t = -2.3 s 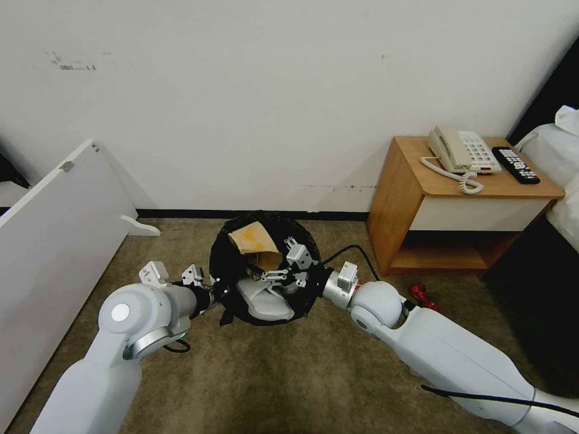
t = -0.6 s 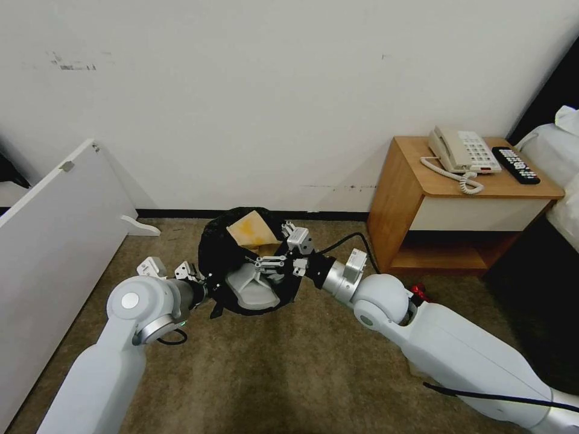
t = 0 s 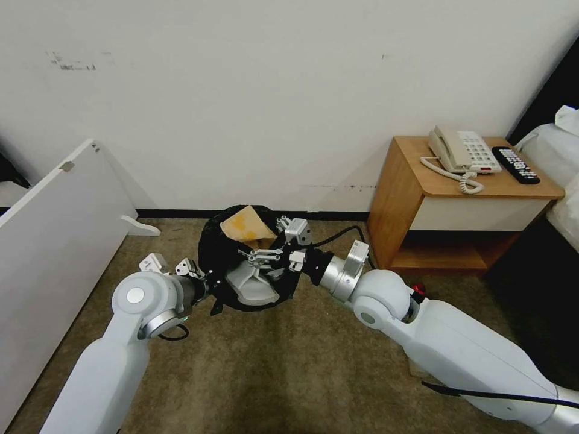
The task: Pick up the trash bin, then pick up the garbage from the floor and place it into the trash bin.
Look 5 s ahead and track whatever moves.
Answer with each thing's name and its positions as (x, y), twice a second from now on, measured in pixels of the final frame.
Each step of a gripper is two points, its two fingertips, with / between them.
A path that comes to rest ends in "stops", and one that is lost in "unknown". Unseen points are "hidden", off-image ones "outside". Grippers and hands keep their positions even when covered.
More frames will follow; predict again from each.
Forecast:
trash bin with black liner: (251, 259) (253, 256) (252, 259) (249, 260) (248, 261) (246, 264) (243, 273) (243, 276) stops
brown paper bag: (250, 233) (225, 243) (226, 254) (227, 256) (225, 256) (224, 260) (223, 267) (223, 270) (224, 273) stops
white plastic food container: (252, 283) (256, 280) (255, 286) (254, 288) (252, 289) (250, 292) (247, 302) (247, 304) stops
robot's left gripper: (223, 283)/(223, 283) (225, 280)/(225, 280) (223, 283)/(223, 283) (221, 286)/(221, 285) (218, 287)/(218, 287) (216, 289)/(216, 289) (214, 298)/(214, 298) (215, 305)/(216, 305) (215, 304)/(215, 304) stops
robot's right gripper: (255, 213)/(230, 239) (228, 224)/(204, 257) (241, 239)/(221, 270) (261, 193)/(240, 225) (253, 176)/(231, 213) (332, 160)/(301, 184) (372, 220)/(336, 229) (382, 274)/(347, 277) (394, 292)/(359, 294) (416, 291)/(384, 304) (415, 291)/(385, 305)

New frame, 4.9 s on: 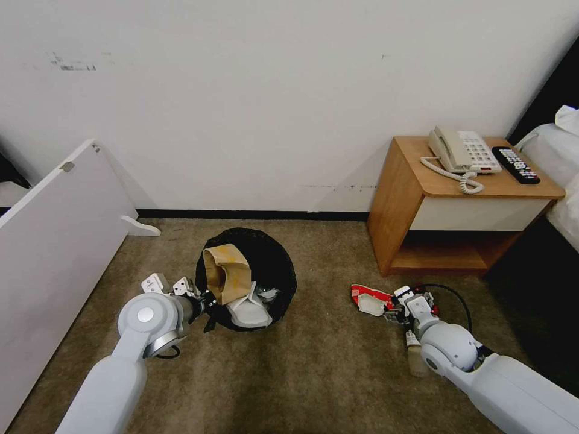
robot's right gripper: (416, 291)/(385, 305) (408, 296)/(379, 309) (408, 295)/(380, 308) (406, 289)/(378, 302) (392, 282)/(365, 295) (384, 284)/(359, 296) (381, 292)/(356, 304) (375, 295)/(350, 307) (366, 300)/(342, 311) (377, 300)/(352, 312) (384, 300)/(363, 312)

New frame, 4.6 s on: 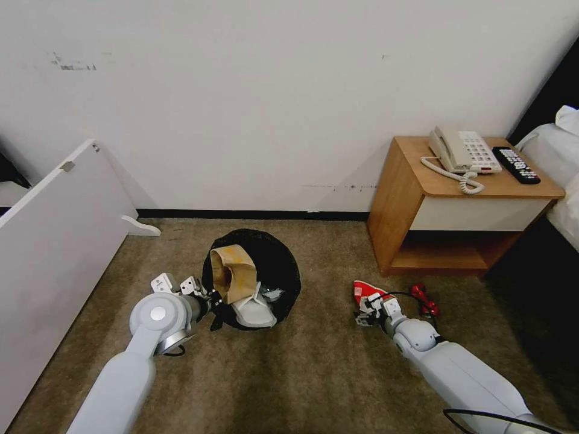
trash bin with black liner: (251, 279) (251, 279) (251, 279) (251, 279) (253, 281) (257, 284) (253, 281) (253, 278) (268, 264) (282, 239) (287, 227)
brown paper bag: (233, 273) (233, 272) (233, 272) (233, 273) (235, 274) (239, 277) (235, 275) (234, 272) (250, 255) (263, 231) (270, 222)
white plastic food container: (253, 307) (253, 307) (253, 307) (253, 307) (255, 309) (259, 314) (255, 310) (256, 306) (268, 290) (282, 268) (287, 259)
crushed red and white paper bowl: (373, 297) (370, 297) (370, 297) (370, 297) (367, 282) (356, 243) (341, 200) (327, 167) (288, 163) (268, 198) (278, 215)
robot's left gripper: (221, 300)/(221, 300) (221, 300)/(221, 299) (221, 300)/(221, 300) (222, 300)/(222, 300) (224, 301)/(224, 301) (227, 305)/(227, 305) (224, 303)/(224, 303) (225, 300)/(225, 299) (238, 280)/(238, 280) (252, 258)/(252, 258) (256, 247)/(256, 247)
robot's right gripper: (379, 300)/(354, 312) (380, 299)/(361, 309) (368, 296)/(363, 299) (367, 301)/(367, 301) (369, 282)/(369, 282) (356, 240)/(356, 240) (343, 199)/(343, 199) (327, 166)/(327, 166) (291, 166)/(290, 166) (273, 198)/(273, 198) (280, 219)/(280, 219)

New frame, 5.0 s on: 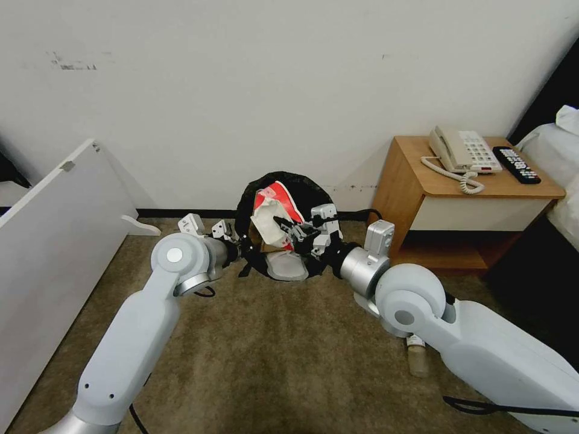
trash bin with black liner: (287, 227) (287, 227) (288, 229) (284, 233) (282, 237) (280, 241) (277, 244) (275, 249) (277, 261) (276, 266) (270, 268)
brown paper bag: (270, 222) (271, 217) (278, 217) (277, 221) (276, 226) (274, 231) (271, 233) (270, 238) (272, 249) (270, 255) (264, 257)
white plastic food container: (287, 259) (286, 260) (287, 263) (284, 265) (282, 268) (280, 272) (277, 273) (275, 276) (276, 289) (275, 294) (270, 295)
crushed red and white paper bowl: (278, 215) (285, 229) (278, 233) (275, 234) (278, 237) (279, 243) (275, 246) (272, 251) (275, 262) (274, 267) (268, 269)
robot's left gripper: (256, 247)/(256, 247) (255, 249)/(255, 249) (258, 251)/(258, 251) (254, 255)/(254, 254) (253, 257)/(253, 257) (250, 263)/(250, 263) (247, 263)/(247, 263) (244, 267)/(244, 266) (246, 280)/(247, 280) (248, 285)/(249, 285) (240, 288)/(240, 288)
robot's right gripper: (280, 219)/(280, 219) (284, 232)/(284, 232) (274, 233)/(274, 233) (273, 235)/(273, 235) (277, 236)/(276, 236) (276, 222)/(256, 226) (286, 215)/(252, 221) (340, 191)/(302, 199) (404, 233)/(364, 238) (422, 308)/(382, 310) (415, 336)/(376, 330)

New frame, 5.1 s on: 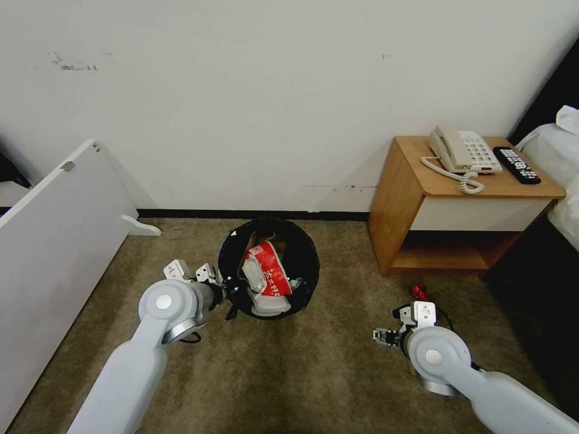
trash bin with black liner: (269, 269) (266, 268) (264, 268) (261, 268) (262, 269) (263, 269) (264, 269) (266, 270) (270, 270) (283, 269) (296, 264)
brown paper bag: (263, 258) (259, 257) (258, 257) (255, 257) (255, 258) (256, 258) (257, 258) (259, 259) (262, 259) (276, 258) (289, 253)
white plastic food container: (269, 296) (266, 294) (265, 294) (262, 294) (262, 294) (263, 295) (264, 295) (266, 296) (269, 297) (280, 298) (293, 292)
crushed red and white paper bowl: (267, 269) (264, 268) (263, 268) (260, 268) (260, 269) (260, 269) (261, 269) (263, 270) (267, 270) (280, 269) (292, 264)
plastic bottle with green cap: (416, 348) (416, 348) (414, 348) (404, 345) (403, 342) (400, 323) (397, 305) (386, 269) (373, 228) (344, 197) (318, 199)
robot's left gripper: (239, 288)/(239, 288) (238, 288)/(238, 288) (236, 287)/(236, 287) (233, 288)/(233, 288) (232, 287)/(232, 287) (233, 288)/(233, 288) (234, 289)/(234, 289) (236, 288)/(236, 288) (239, 288)/(239, 288) (250, 287)/(251, 287) (267, 283)/(267, 283)
robot's right gripper: (417, 338)/(379, 332) (433, 348)/(395, 341) (426, 346)/(391, 339) (424, 346)/(390, 339) (415, 344)/(389, 339) (405, 340)/(395, 338) (403, 312)/(393, 310) (390, 260)/(380, 260) (374, 214)/(363, 216) (343, 172)/(332, 177) (312, 187)/(301, 194)

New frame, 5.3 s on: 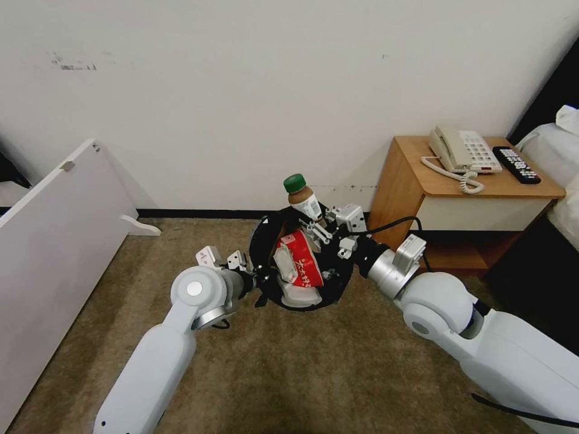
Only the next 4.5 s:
trash bin with black liner: (302, 258) (300, 253) (298, 248) (301, 250) (303, 251) (302, 249) (303, 245) (289, 258) stops
brown paper bag: (294, 248) (291, 243) (290, 239) (292, 240) (293, 241) (292, 239) (293, 237) (284, 249) stops
white plastic food container: (299, 287) (298, 281) (296, 277) (299, 280) (300, 281) (299, 278) (299, 273) (293, 286) stops
crushed red and white paper bowl: (297, 259) (294, 256) (292, 252) (293, 254) (294, 256) (295, 255) (297, 252) (287, 262) stops
plastic bottle with green cap: (309, 212) (306, 228) (304, 238) (306, 242) (307, 244) (307, 246) (309, 243) (304, 252) stops
robot's left gripper: (270, 276)/(270, 276) (267, 270)/(267, 270) (265, 266)/(265, 266) (268, 269)/(268, 269) (269, 270)/(270, 270) (268, 270)/(268, 270) (266, 268)/(266, 268) (255, 274)/(256, 274) stops
robot's right gripper: (306, 203)/(296, 210) (302, 220)/(293, 228) (302, 230)/(293, 237) (306, 234)/(297, 241) (311, 228)/(292, 240) (319, 216)/(287, 238) (325, 201)/(292, 225) (364, 171)/(323, 195) (395, 170)/(350, 195) (443, 149)/(392, 172)

